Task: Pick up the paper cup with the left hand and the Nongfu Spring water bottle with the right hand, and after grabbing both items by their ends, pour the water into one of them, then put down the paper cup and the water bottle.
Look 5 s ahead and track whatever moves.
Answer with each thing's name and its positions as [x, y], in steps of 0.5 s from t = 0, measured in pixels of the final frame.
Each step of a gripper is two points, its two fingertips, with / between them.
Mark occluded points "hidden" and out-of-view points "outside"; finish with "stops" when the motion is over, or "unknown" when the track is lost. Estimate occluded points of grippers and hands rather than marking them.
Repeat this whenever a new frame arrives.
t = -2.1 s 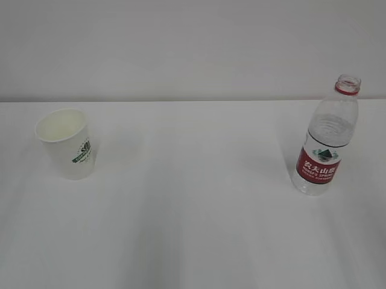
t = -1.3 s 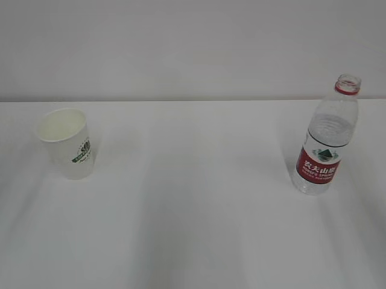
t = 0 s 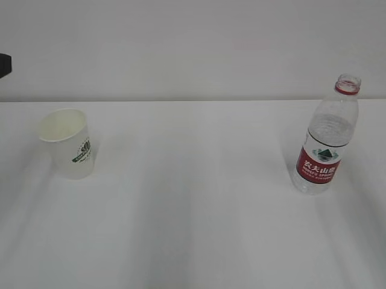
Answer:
robot's left gripper: outside/[7, 61] outside/[11, 61] outside/[16, 68] outside/[20, 89] outside/[27, 103] [2, 114]/[29, 117] [16, 137]/[41, 139] [23, 148]/[47, 151] [34, 160]/[57, 164] [40, 167]/[62, 171] [48, 183]/[69, 188]
robot's right gripper: outside outside [385, 54]/outside [384, 67]/outside [380, 97]/outside [370, 118]/outside [367, 138]/outside [365, 154]/outside [344, 167]/[374, 164] [329, 172]/[357, 170] [335, 178]/[364, 175]

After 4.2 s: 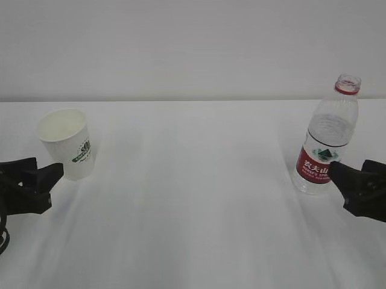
robot's left gripper: [36, 164]/[58, 168] [42, 175]/[64, 178] [51, 184]/[71, 189] stops
robot's right gripper: [335, 171]/[364, 169] [330, 175]/[358, 173] [336, 181]/[365, 178] [336, 177]/[373, 175] [321, 182]/[356, 180] [311, 175]/[345, 172] [301, 165]/[333, 161] [297, 148]/[328, 144] [298, 146]/[326, 143] [302, 144]/[322, 142] [302, 144]/[322, 142]

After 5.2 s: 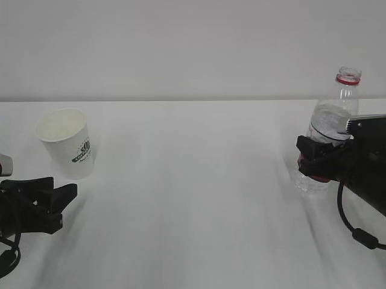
clear water bottle with red label: [329, 132] [332, 129] [345, 128] [360, 134] [371, 135] [372, 139] stops
robot's left gripper: [53, 185]/[73, 190] [53, 185]/[73, 190] [53, 185]/[73, 190] [54, 185]/[73, 190] [62, 187]/[80, 194] [58, 186]/[77, 192] [44, 174]/[76, 180] [41, 167]/[75, 170] [39, 156]/[73, 159] [41, 140]/[75, 142] [50, 163]/[82, 166]
robot's right gripper: [302, 144]/[322, 141] [305, 141]/[325, 138] [316, 140]/[337, 137] [329, 146]/[352, 143] [345, 138]/[369, 134] [346, 142]/[370, 138] stops

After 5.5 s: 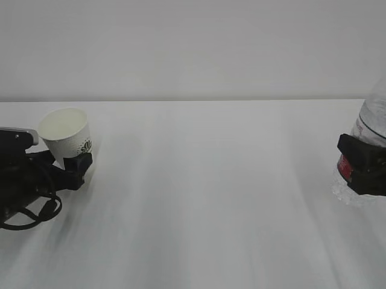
white paper cup: [68, 141] [72, 137] [76, 132] [81, 128] [82, 127] [83, 125] [83, 124] [82, 124] [82, 123] [81, 122] [86, 119]
robot's left gripper: [57, 156]/[88, 158] [63, 152]/[93, 154] [68, 138]/[97, 140] [69, 143]/[98, 145] [73, 143]/[103, 147] [72, 138]/[103, 141] [71, 132]/[102, 134] [76, 130]/[106, 133] [74, 128]/[104, 130] [75, 127]/[102, 128] [77, 125]/[103, 127]

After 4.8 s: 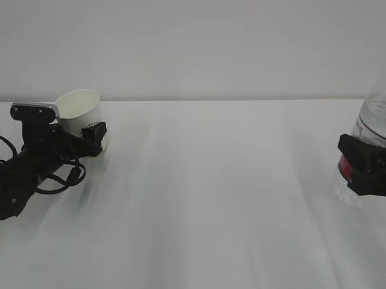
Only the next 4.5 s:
white paper cup: [81, 122] [93, 116] [105, 110] [118, 114] [133, 128] [162, 147] [192, 166] [222, 186] [235, 200] [240, 206]
clear water bottle with red label: [372, 139] [372, 139] [373, 139] [375, 138] [378, 136] [379, 136] [380, 136] [380, 136] [379, 137] [376, 143]
robot's left gripper: [75, 126]/[102, 127] [83, 123]/[109, 126] [98, 111]/[122, 116] [119, 116]/[139, 124] [135, 130]/[152, 141] [169, 144]/[184, 160] [194, 159]/[209, 179] [223, 180]/[236, 209] [238, 199]/[252, 233] [239, 207]/[251, 242]
robot's right gripper: [345, 142]/[370, 137] [345, 142]/[370, 137] [347, 142]/[372, 138] [347, 142]/[372, 138] [354, 140]/[379, 137] [357, 137]/[382, 135] [357, 137]/[382, 135] [357, 137]/[382, 135] [356, 139]/[382, 136] [351, 141]/[377, 138]

